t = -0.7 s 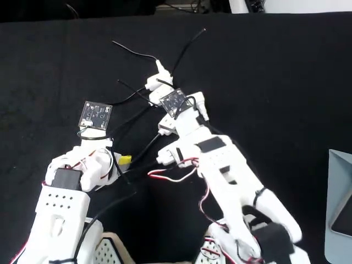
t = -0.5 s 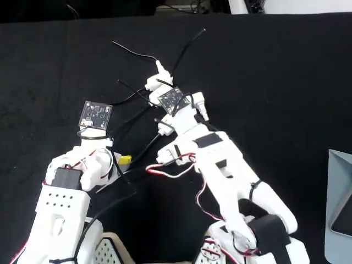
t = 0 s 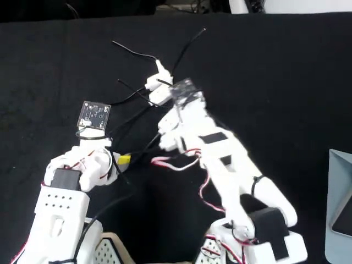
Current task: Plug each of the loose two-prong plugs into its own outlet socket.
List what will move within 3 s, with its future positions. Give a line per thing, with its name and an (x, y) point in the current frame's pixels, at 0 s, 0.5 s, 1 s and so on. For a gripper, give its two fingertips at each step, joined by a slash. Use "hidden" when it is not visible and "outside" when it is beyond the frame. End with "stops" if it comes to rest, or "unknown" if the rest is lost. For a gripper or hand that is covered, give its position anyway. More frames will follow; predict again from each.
white outlet socket with black cord: (174, 138) (183, 133) stops
left gripper: (130, 158)/(128, 163) (130, 158)/(128, 163) (124, 147)/(122, 153) (87, 143)/(84, 147) (84, 154)/(80, 156) stops
right gripper: (180, 112)/(190, 107) (187, 110)/(196, 106) (195, 120)/(205, 116) (215, 144)/(224, 141) (219, 156)/(228, 154) (220, 157)/(226, 156) (221, 158)/(225, 157)

